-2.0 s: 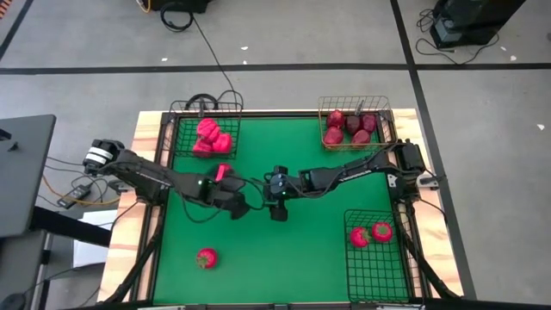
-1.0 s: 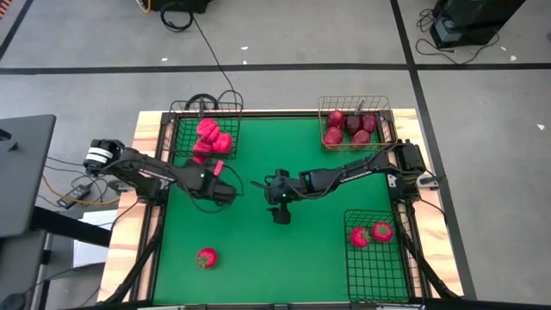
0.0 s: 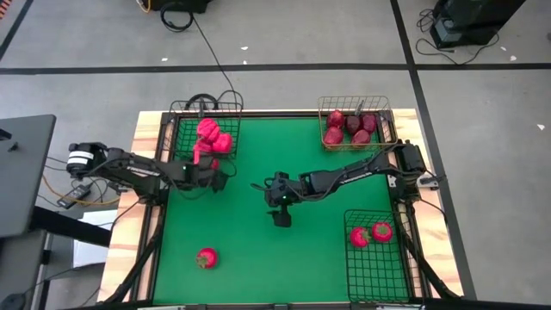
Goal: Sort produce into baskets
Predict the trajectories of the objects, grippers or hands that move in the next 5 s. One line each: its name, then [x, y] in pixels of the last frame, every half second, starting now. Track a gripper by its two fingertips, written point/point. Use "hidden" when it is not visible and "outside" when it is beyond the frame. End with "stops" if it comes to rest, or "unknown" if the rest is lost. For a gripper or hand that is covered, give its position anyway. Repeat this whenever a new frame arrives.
red tomato: hidden [228, 171] [244, 183] [255, 199] [265, 210] [271, 216] [272, 216] [272, 216] [272, 214] [275, 216] [299, 229]
robot's left gripper: [204, 164]/[220, 172] [213, 166]/[225, 173] [243, 177]/[251, 189] [258, 193]/[260, 208] [268, 206]/[268, 220] [276, 213]/[273, 228] [276, 209]/[275, 224] [277, 211]/[274, 227] [277, 207]/[275, 223] [276, 212]/[271, 232] [265, 211]/[265, 230]
robot's right gripper: [267, 214]/[267, 195] [267, 209]/[270, 191] [271, 219]/[270, 198] [266, 215]/[265, 193] [272, 228]/[263, 206] [275, 229]/[267, 210] [274, 224]/[269, 209] [275, 225]/[270, 209] [275, 224]/[270, 209] [276, 224]/[271, 208] [299, 239]/[295, 222]

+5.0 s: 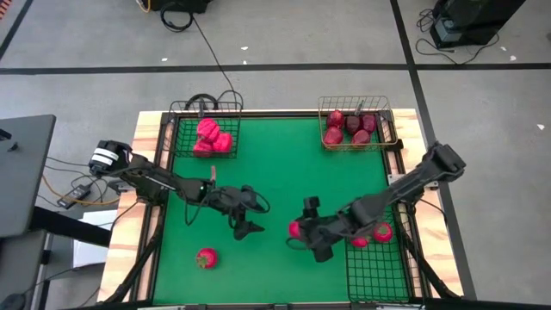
red tomato: [299, 229] [340, 226] [370, 241] [386, 268] [390, 287] [391, 283] stops
robot's left gripper: [265, 211]/[265, 230] [271, 213]/[270, 231] [269, 226]/[266, 247] [262, 241]/[258, 263] [254, 226]/[253, 248] [226, 228]/[232, 246] [216, 248]/[222, 266] [207, 248]/[213, 266] [208, 248]/[214, 265] [207, 253]/[212, 268] [211, 237]/[216, 249]
robot's right gripper: [299, 239]/[295, 222] [338, 235]/[337, 217] [371, 256]/[376, 237] [382, 261]/[392, 243] [355, 240]/[368, 225] [326, 246]/[332, 223] [308, 224]/[316, 203] [301, 219]/[307, 198] [302, 230]/[306, 209] [301, 230]/[306, 209] [298, 227]/[304, 206]

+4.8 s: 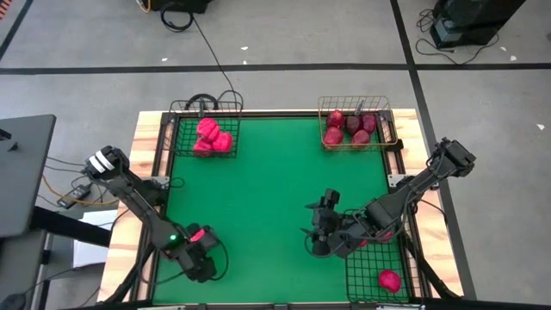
red tomato: hidden hidden hidden [178, 219] hidden [208, 220] [241, 225] [261, 221] [276, 215] [289, 209] [297, 206]
robot's left gripper: [209, 251]/[214, 263] [197, 234]/[202, 246] [181, 233]/[192, 253] [164, 218]/[178, 236] [182, 214]/[193, 232] [197, 218]/[204, 230] [243, 219]/[246, 236] [273, 204]/[277, 221] [280, 194]/[286, 210] [292, 199]/[297, 215] [288, 201]/[294, 220]
robot's right gripper: [301, 228]/[306, 207] [289, 234]/[292, 212] [289, 245]/[287, 222] [289, 245]/[287, 223] [289, 245]/[287, 223] [289, 245]/[287, 223] [283, 229]/[286, 213] [286, 240]/[286, 219] [282, 222]/[286, 199] [283, 217]/[290, 193] [286, 215]/[291, 197]

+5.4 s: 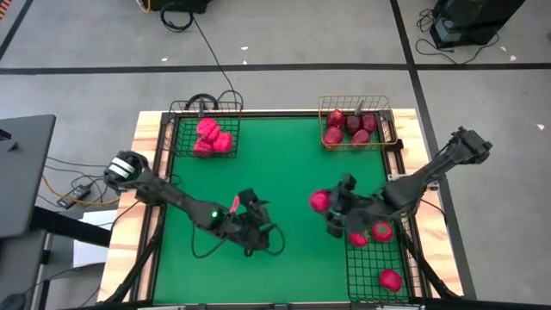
red tomato: [320, 201] [365, 230] [378, 243] [377, 246] [383, 255] [388, 263] stops
robot's left gripper: [270, 202]/[277, 223] [266, 218]/[268, 237] [269, 215]/[272, 234] [267, 217]/[272, 233] [258, 214]/[261, 227] [244, 190]/[245, 194] [234, 180]/[234, 180] [213, 173]/[213, 173] stops
robot's right gripper: [313, 209]/[319, 192] [366, 245]/[368, 227] [379, 257]/[384, 239] [377, 259]/[381, 238] [364, 266]/[362, 245] [321, 215]/[322, 204] [323, 179]/[323, 178] [348, 162]/[348, 162] [344, 166]/[344, 166] stops

